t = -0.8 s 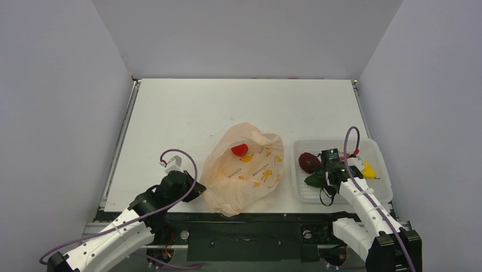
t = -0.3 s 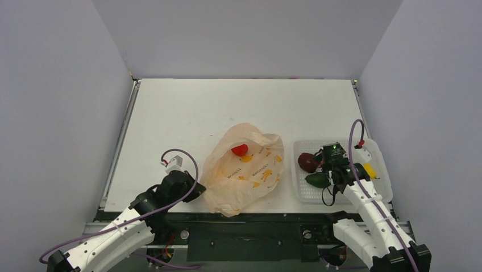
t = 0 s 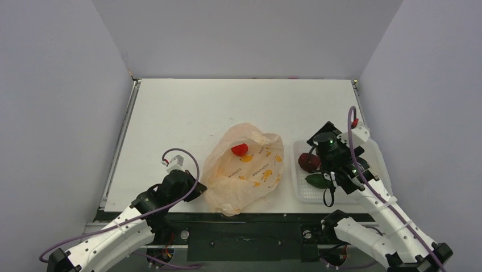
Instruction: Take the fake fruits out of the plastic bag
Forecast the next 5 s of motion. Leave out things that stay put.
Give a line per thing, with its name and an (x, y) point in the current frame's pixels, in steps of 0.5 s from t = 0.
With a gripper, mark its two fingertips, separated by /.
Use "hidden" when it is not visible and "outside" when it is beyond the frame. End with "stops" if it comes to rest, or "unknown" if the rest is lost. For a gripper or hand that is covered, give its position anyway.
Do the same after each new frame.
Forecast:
translucent orange plastic bag: (242, 169) (242, 169) (243, 169) (243, 169) (245, 167) (246, 166) (242, 163) (240, 160) stops
robot's left gripper: (206, 187)/(206, 187) (206, 187)/(206, 187) (207, 188)/(207, 188) (207, 188)/(207, 188) (210, 182)/(210, 182) (212, 181)/(212, 181) (213, 187)/(213, 187) (213, 188)/(213, 188) (213, 188)/(213, 188) (211, 186)/(211, 186) (205, 175)/(205, 175)
robot's right gripper: (317, 136)/(335, 151) (250, 140)/(273, 136) (224, 180)/(239, 167) (230, 165)/(247, 159) (232, 152)/(251, 150) (229, 148)/(248, 147) (227, 143)/(245, 143) (225, 142)/(238, 141) (221, 143)/(234, 142) (223, 148)/(236, 145) (234, 157)/(247, 152)

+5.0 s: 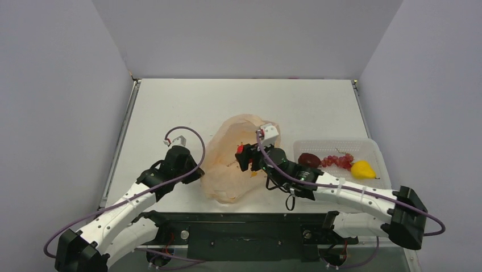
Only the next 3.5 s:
red fake apple: (243, 151) (313, 130) hidden (336, 175) stops
translucent orange plastic bag: (240, 158) (236, 149) stops
robot's left gripper: (203, 172)/(203, 172) (199, 162)/(199, 162) (197, 160)/(197, 160) (191, 155)/(197, 152) (176, 143)/(190, 138) (162, 136)/(177, 132) (120, 136)/(138, 133) (104, 140)/(122, 137)
robot's right gripper: (237, 154)/(250, 149) (305, 128)/(320, 133) (352, 154)/(361, 167) (338, 168)/(346, 180) (332, 166)/(344, 181) (334, 140)/(350, 155) (347, 114)/(366, 126) (387, 123)/(405, 135)

